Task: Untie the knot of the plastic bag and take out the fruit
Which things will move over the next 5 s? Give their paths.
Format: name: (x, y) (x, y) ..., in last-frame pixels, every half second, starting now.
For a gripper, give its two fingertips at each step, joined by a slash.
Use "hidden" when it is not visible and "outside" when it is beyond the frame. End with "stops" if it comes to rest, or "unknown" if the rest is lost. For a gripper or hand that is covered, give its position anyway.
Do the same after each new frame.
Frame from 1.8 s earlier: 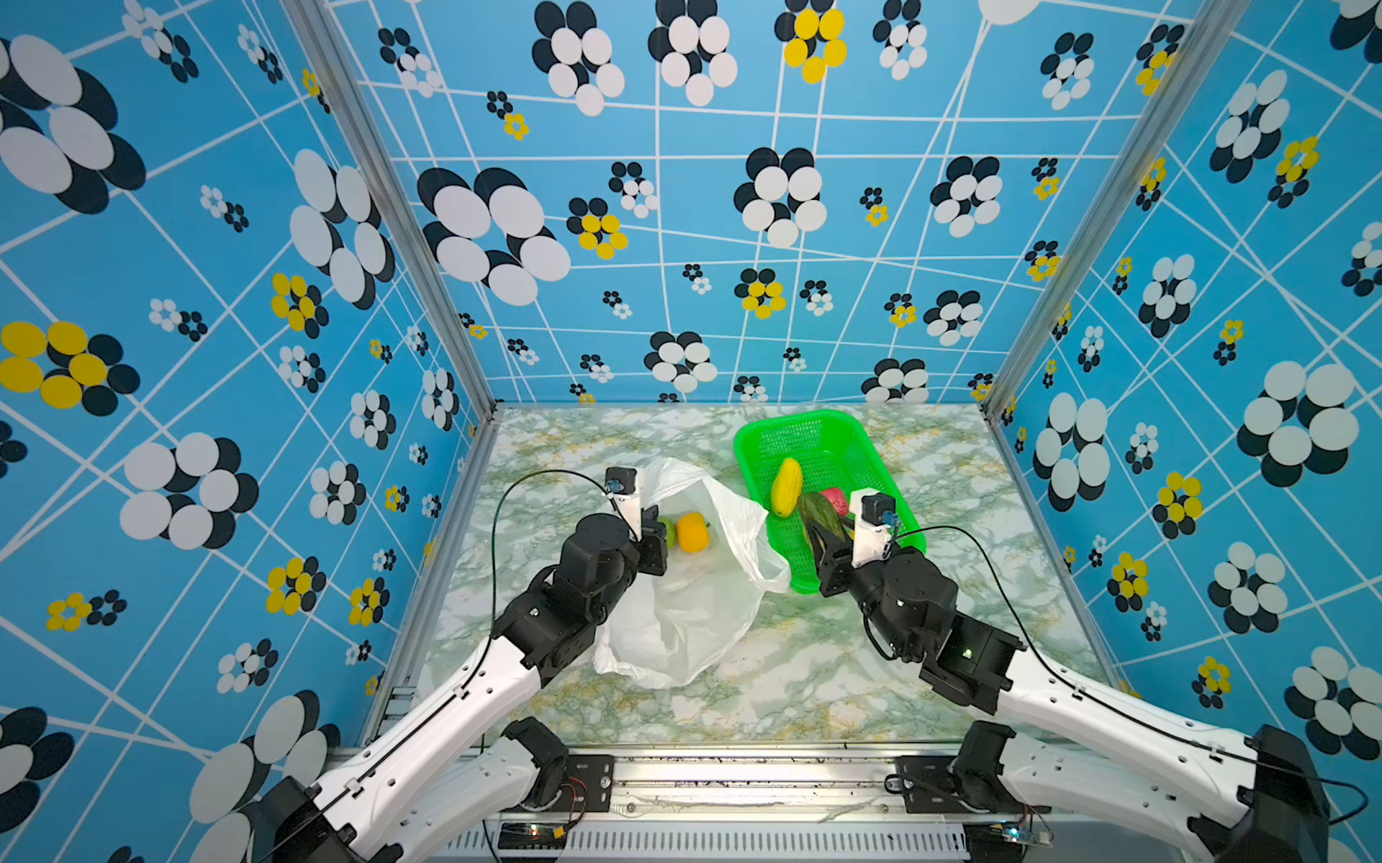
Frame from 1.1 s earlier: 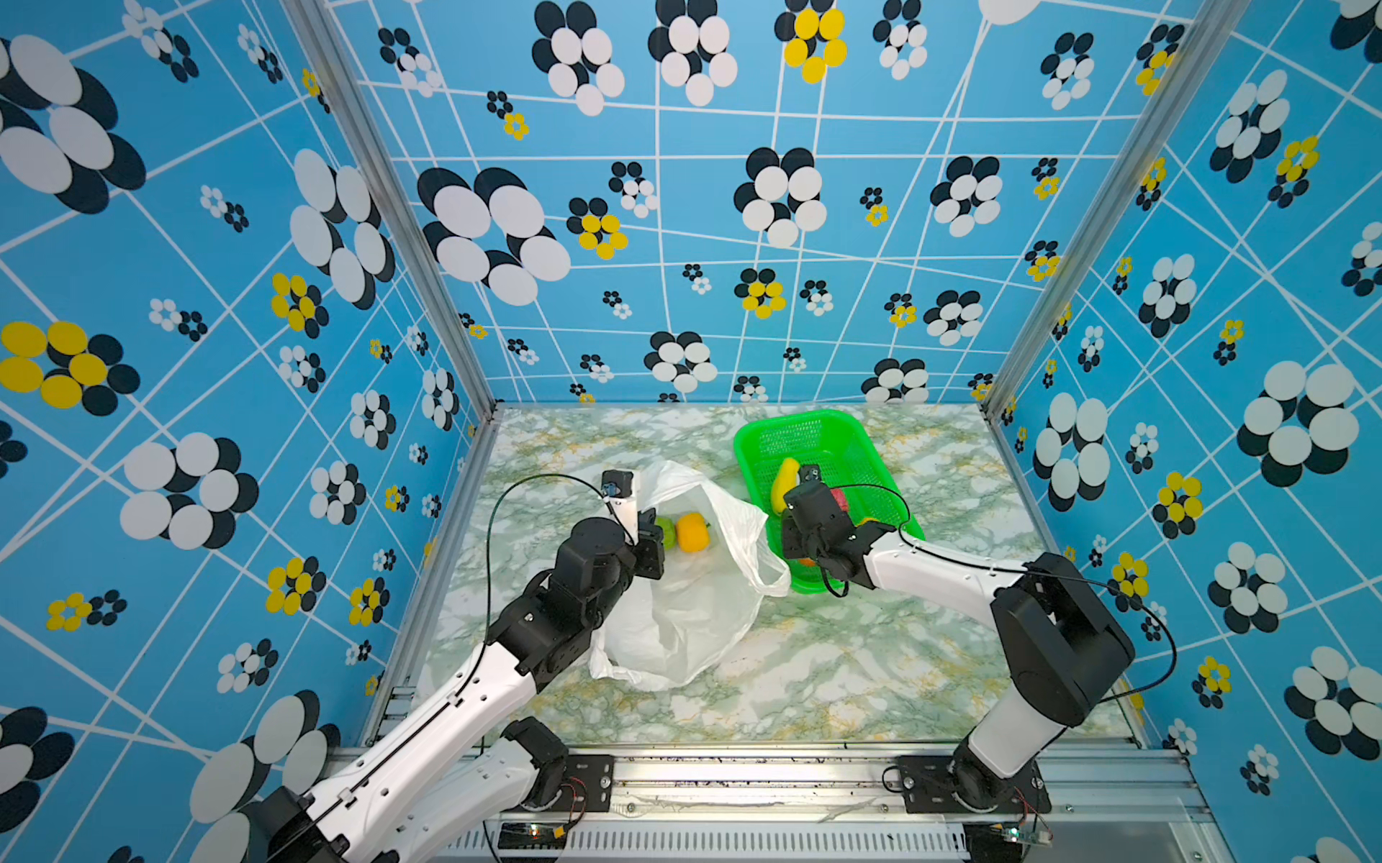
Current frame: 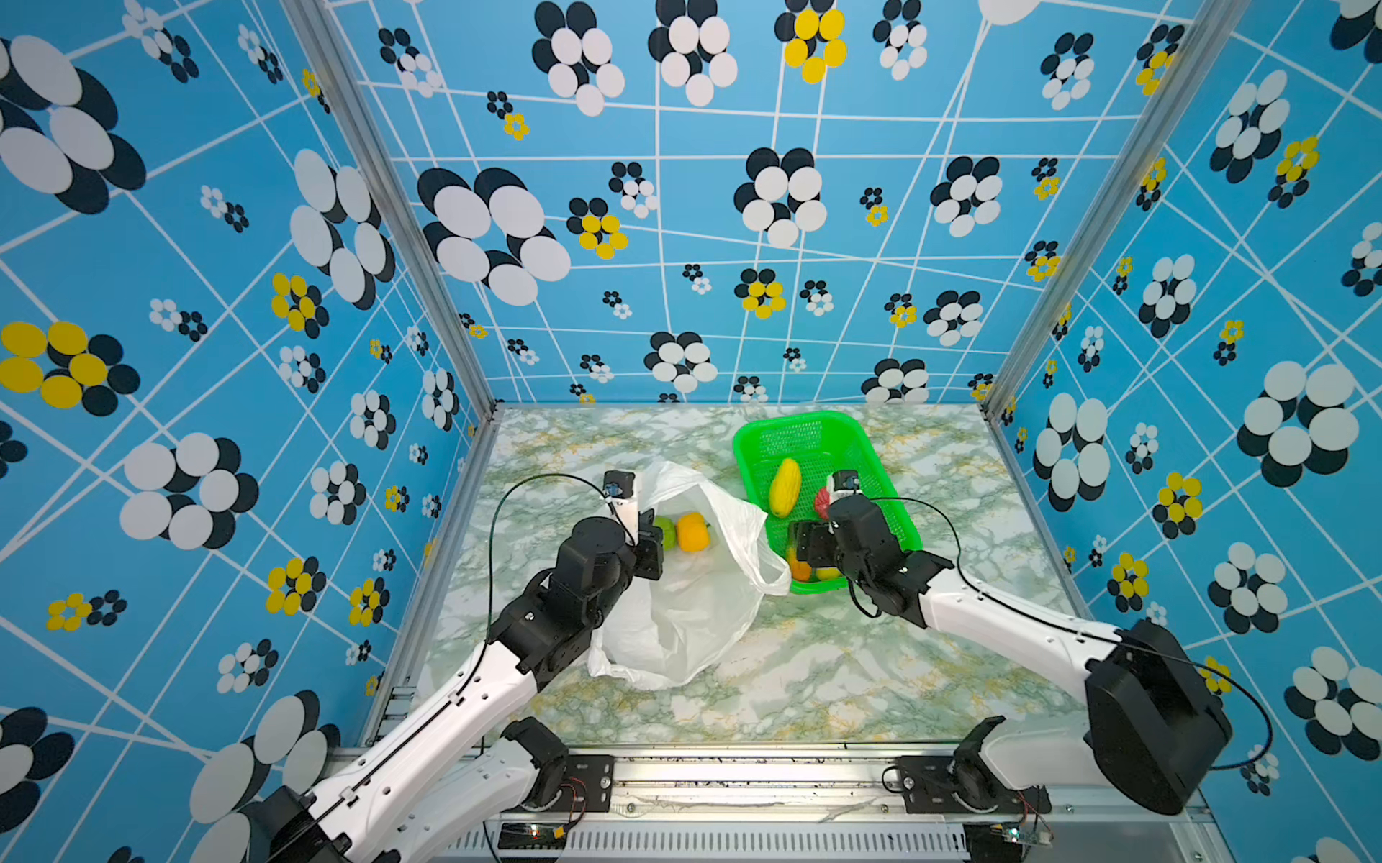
robot's right gripper: (796, 527)/(837, 525) (765, 572)/(793, 551) (690, 591)/(708, 575) (665, 571)/(687, 560) (672, 546)/(702, 538) (670, 536)/(712, 527) (668, 525)/(706, 516) (690, 532)/(705, 527) (704, 539)/(724, 534) (662, 517)/(706, 516) (660, 493)/(698, 499)

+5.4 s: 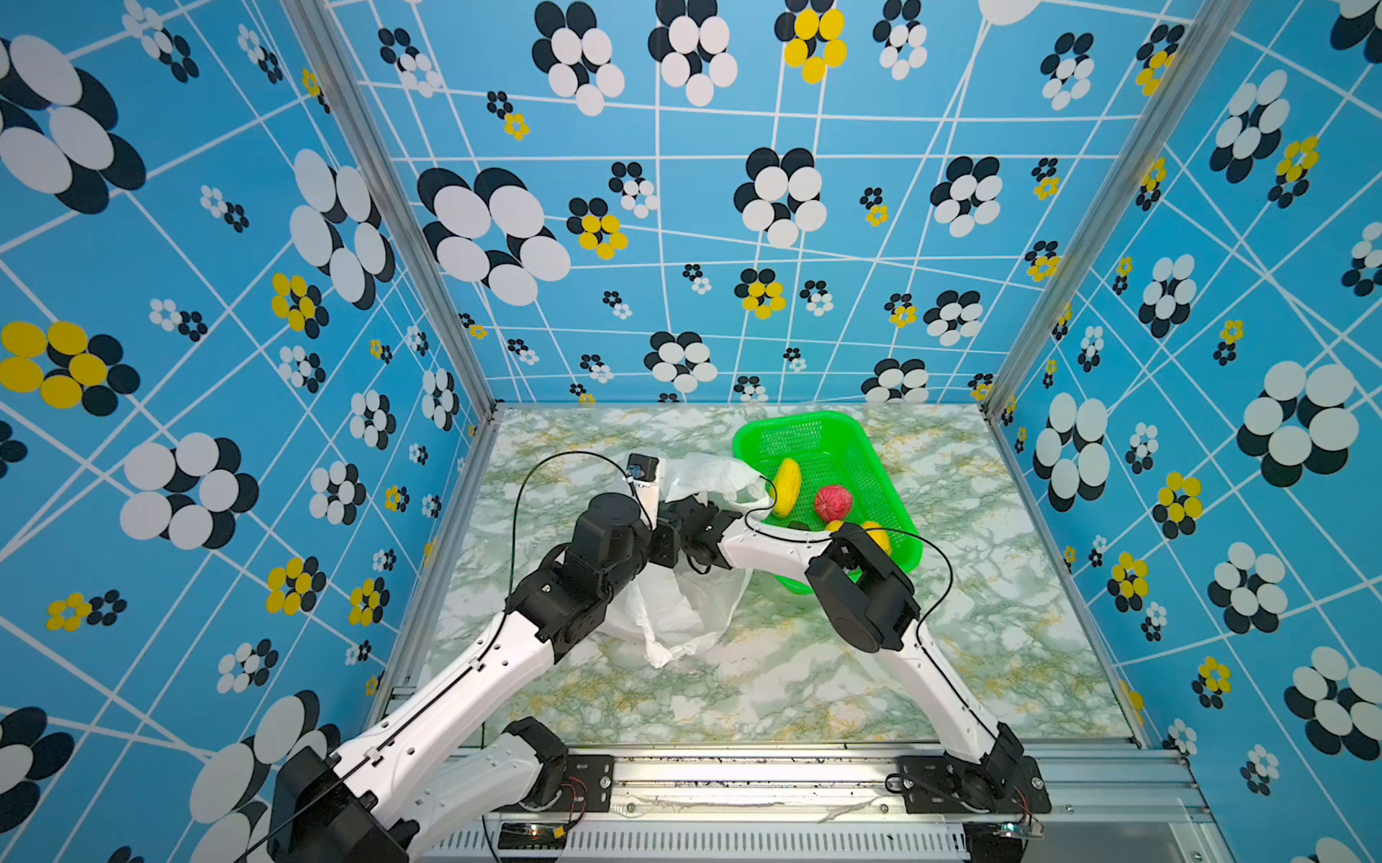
white plastic bag: (678, 554) (695, 557) (691, 573) (684, 586) (685, 586) (676, 591) (694, 578) (700, 579) (704, 587) stops
round orange fruit: hidden (730, 524) (725, 547) (709, 570) (686, 585) (696, 592) (819, 546) (888, 515) (857, 518) (823, 522) (824, 523)
robot's left gripper: (674, 504)/(675, 505) (671, 520)/(672, 521) (670, 521)/(671, 522) (670, 519)/(671, 519) (661, 519)/(662, 520) (656, 518)/(657, 518) (654, 519)/(655, 520) (653, 520)/(654, 520) (647, 518)/(648, 518) (655, 511)/(657, 512) (659, 515)/(661, 516)
robot's right gripper: (670, 501)/(693, 505) (717, 517)/(742, 522) (681, 554)/(705, 550) (703, 576)/(726, 563) (666, 603)/(689, 590) (672, 616)/(694, 592) (803, 548)/(831, 534) (870, 521)/(901, 523) (847, 515)/(874, 522) (805, 521)/(845, 529) (849, 520)/(886, 528)

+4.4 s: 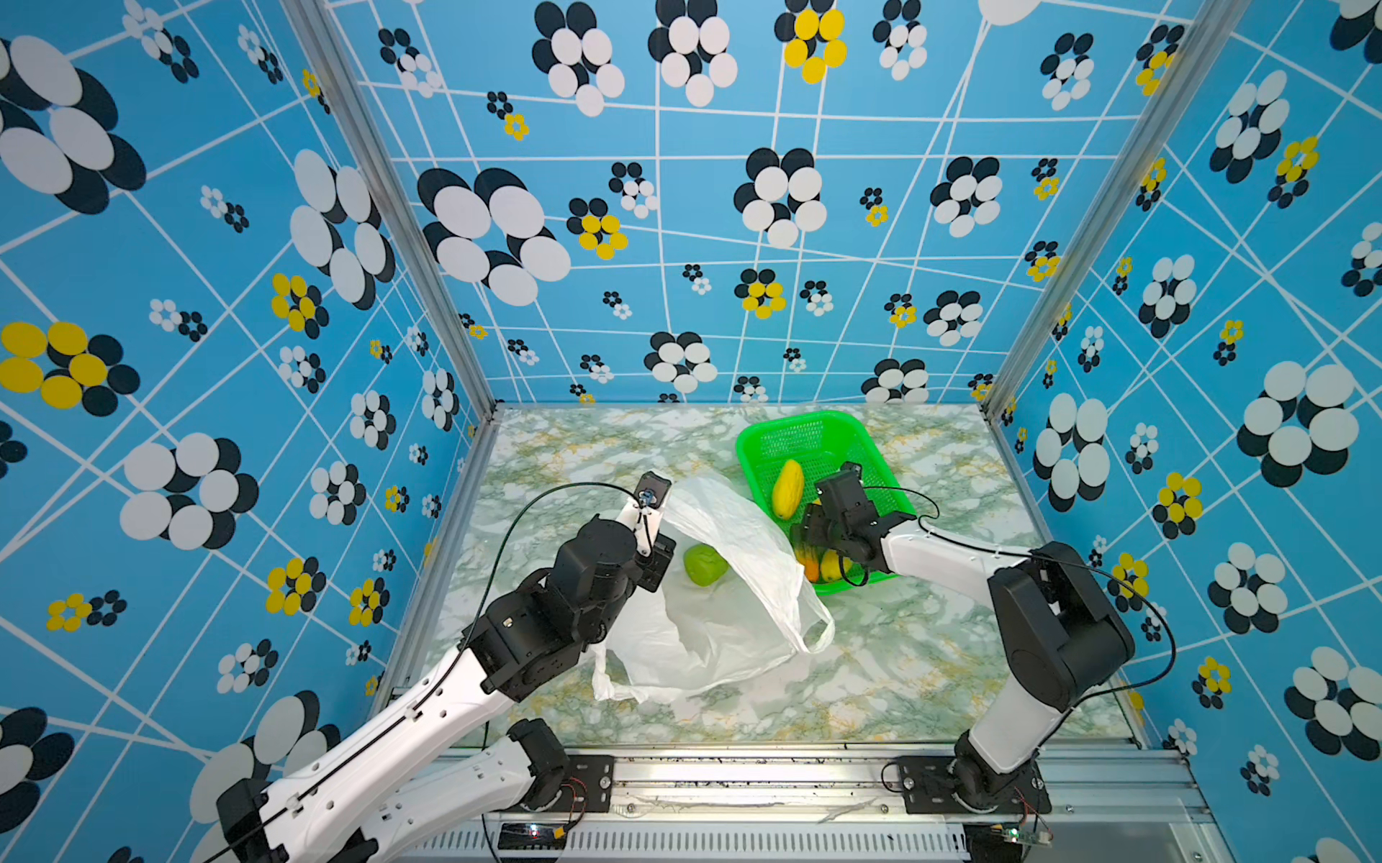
white plastic bag: (708, 589) (708, 588) (707, 587) (699, 587) (700, 589) (700, 583) (693, 565) stops
round green fruit: (704, 563) (704, 563) (704, 563) (704, 563) (704, 563) (703, 561) (700, 552) (698, 550) (693, 544) (676, 529) (674, 532)
robot's right gripper: (806, 521)/(842, 528) (841, 519)/(882, 529) (884, 547)/(904, 538) (766, 616)/(778, 592) (694, 643)/(711, 614) (668, 649)/(684, 628) (672, 601)/(702, 586) (705, 600)/(720, 592) (677, 575)/(722, 559) (676, 562)/(724, 550) (654, 556)/(701, 541)

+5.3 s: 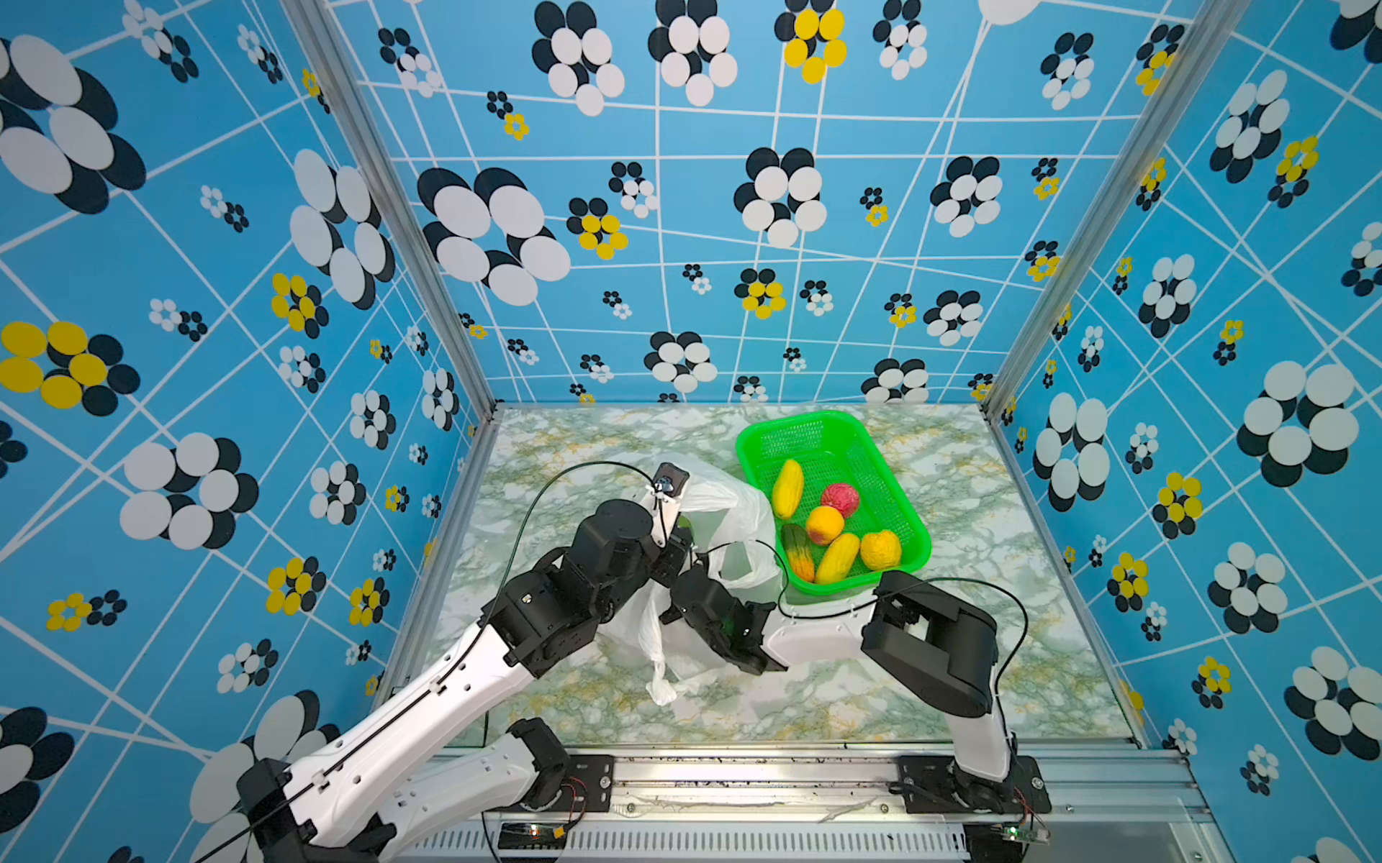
white plastic bag: (687, 576) (685, 587) (686, 584) (687, 580) (689, 579) (695, 581) (697, 580) (700, 581) (702, 583) (710, 583) (715, 587)
round green fruit: (676, 535) (687, 550) hidden hidden hidden (721, 552) (792, 549) (839, 493) (840, 447) hidden hidden
robot's right gripper: (635, 576)/(684, 556) (624, 573)/(677, 554) (668, 552)/(718, 542) (653, 541)/(693, 533) (674, 552)/(706, 544) (689, 570)/(720, 560) (759, 563)/(787, 548) (852, 508)/(886, 512) (826, 438)/(857, 446) (816, 453)/(845, 459) (810, 467)/(839, 472)

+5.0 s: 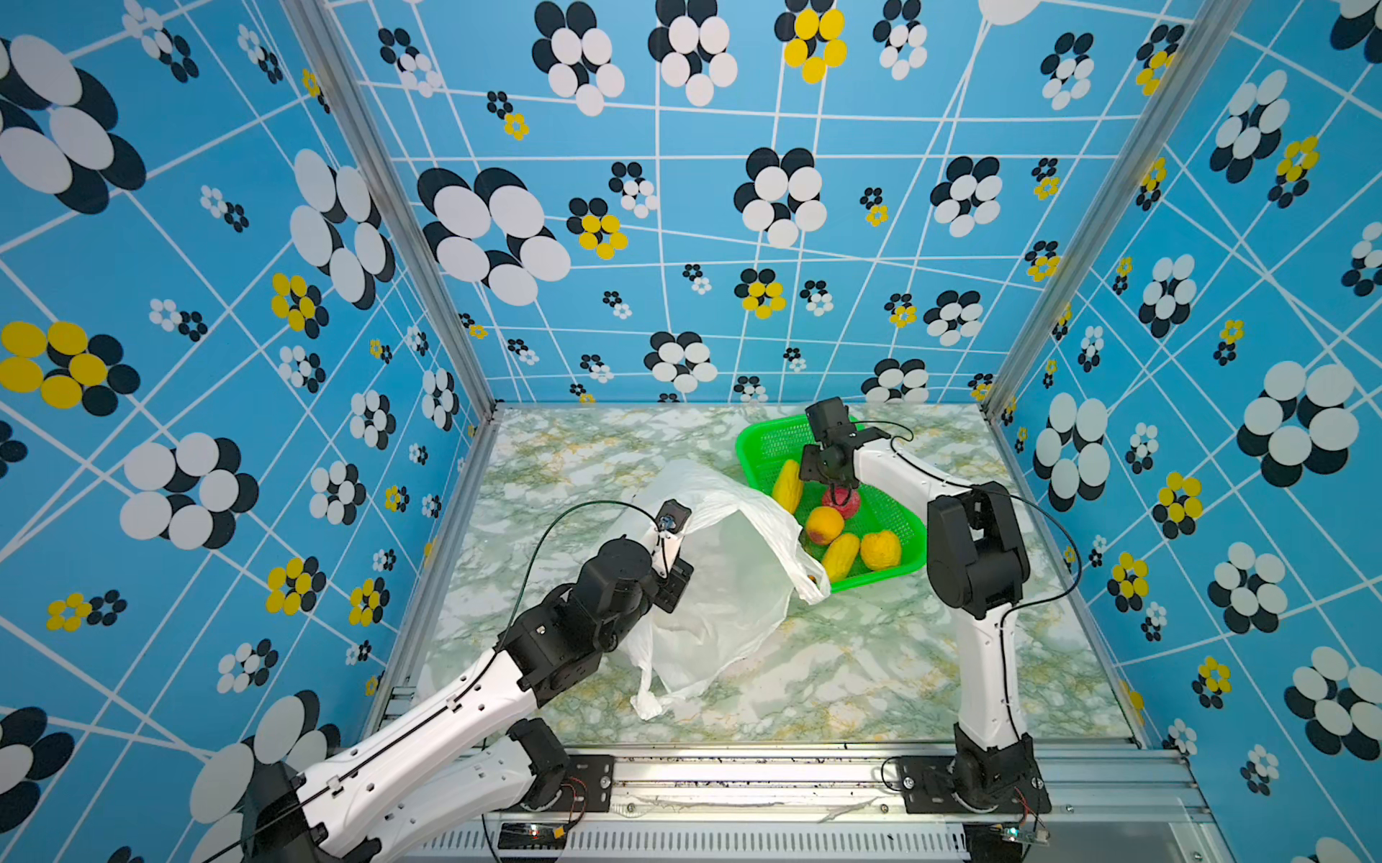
white plastic bag: (715, 587) (713, 589) (711, 588) (706, 583) (702, 583) (697, 582) (688, 578) (685, 578) (681, 574) (686, 578) (709, 579)
robot's left gripper: (682, 536)/(683, 536) (675, 534)/(676, 535) (673, 534)/(674, 535) (663, 529)/(665, 530) stops
robot's right gripper: (809, 468)/(840, 472) (813, 471)/(852, 478) (822, 475)/(844, 473) (734, 557)/(748, 544) (668, 619)/(684, 604) (624, 612)/(658, 594) (601, 592)/(641, 577) (586, 631)/(629, 607) (578, 612)/(615, 595) (622, 615)/(640, 607) (663, 598)/(680, 593)

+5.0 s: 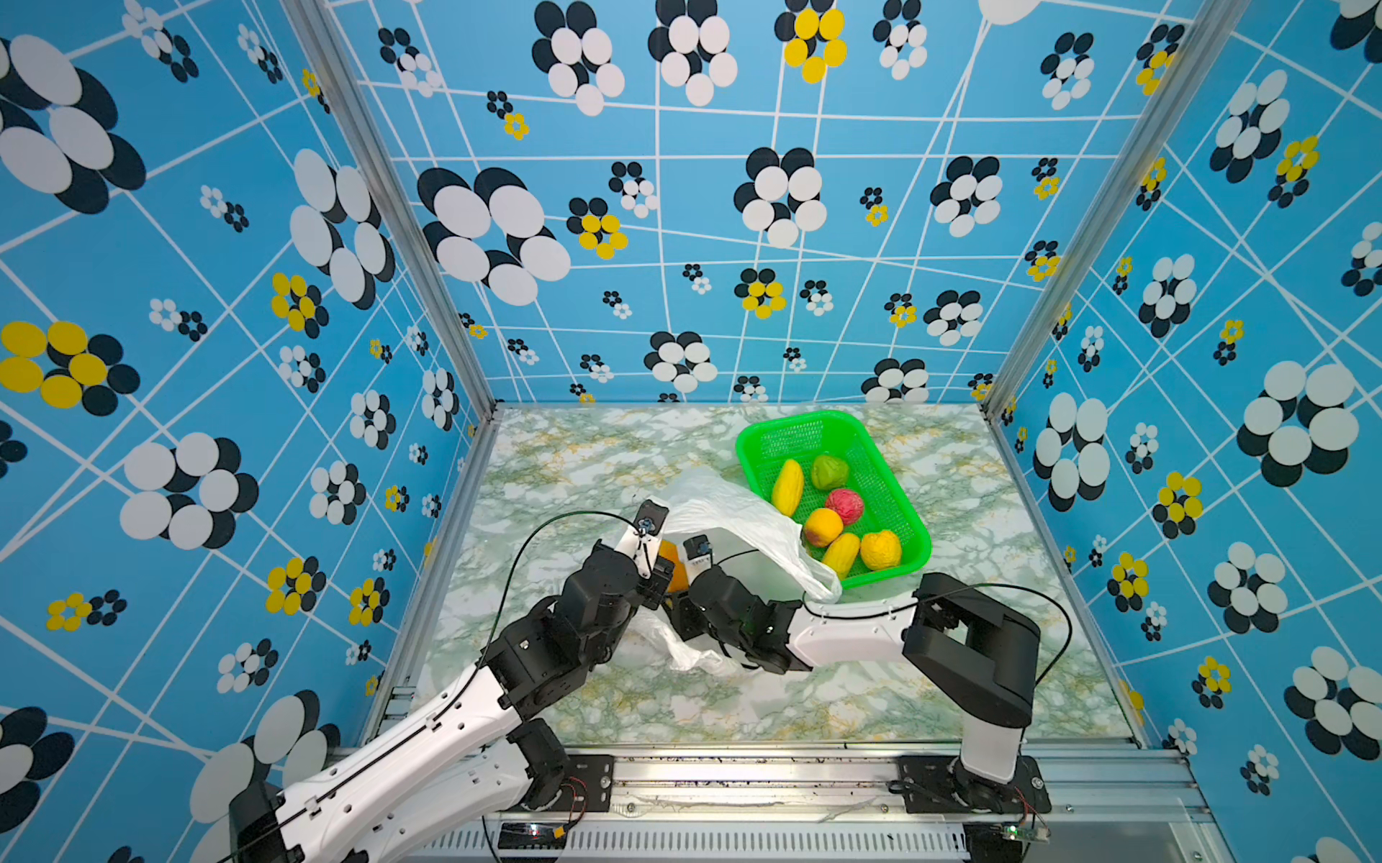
white plastic bag: (708, 578) (719, 587) (715, 593) (716, 590) (711, 587) (700, 587) (665, 552) (607, 498) stops
long ridged orange fruit: (672, 570) (710, 559) (706, 554) (705, 556) (701, 570) (780, 544) (883, 477) (881, 485) (833, 490) (824, 487) (821, 482)
robot's left gripper: (655, 529)/(656, 529) (655, 529)/(657, 530) (655, 529)/(656, 530) (655, 529)/(656, 529) (652, 528)/(654, 529) (638, 521)/(639, 522) (601, 476)/(602, 476) (603, 452)/(604, 452) (603, 477)/(604, 477) stops
robot's right gripper: (660, 599)/(677, 593) (697, 583)/(714, 580) (693, 582)/(709, 574) (693, 583)/(707, 575) (688, 609)/(699, 593) (765, 581)/(778, 564) (859, 500)/(878, 500) (860, 500)/(878, 506) (816, 500)/(832, 505) (810, 499)/(826, 504) (805, 493)/(820, 498)

